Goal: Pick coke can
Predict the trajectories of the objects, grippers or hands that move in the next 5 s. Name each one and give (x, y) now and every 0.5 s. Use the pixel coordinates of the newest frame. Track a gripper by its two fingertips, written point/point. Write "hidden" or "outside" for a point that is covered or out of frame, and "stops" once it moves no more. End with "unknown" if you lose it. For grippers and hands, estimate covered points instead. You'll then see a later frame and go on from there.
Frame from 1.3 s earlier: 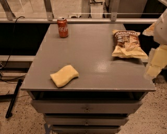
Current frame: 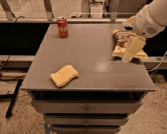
red coke can: (63, 27) (63, 27) (63, 27) (63, 27) (63, 27) (63, 27) (63, 27) (63, 27) (63, 27) (63, 27) (65, 23)
robot gripper: (124, 61)/(123, 24) (110, 53)/(112, 19) (95, 46)/(102, 15) (87, 41)/(96, 15) (78, 36)/(91, 15) (69, 33)/(81, 16) (61, 33)/(73, 18) (55, 33)/(67, 18) (53, 32)/(64, 19) (57, 29)/(62, 22) (60, 24)/(64, 20)

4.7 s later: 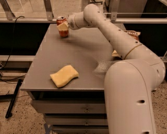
red coke can: (63, 27) (67, 22) (72, 20) (79, 27) (81, 31) (81, 35) (82, 38) (74, 43) (69, 49) (68, 49) (68, 48)
robot gripper: (58, 28)/(61, 23) (62, 24)/(65, 19) (68, 23)/(71, 17) (76, 31)/(78, 24) (79, 36)/(80, 28) (81, 40)/(80, 30) (82, 43)/(80, 33) (82, 48)/(74, 31) (83, 51)/(70, 28) (87, 48)/(79, 23) (91, 44)/(88, 17)

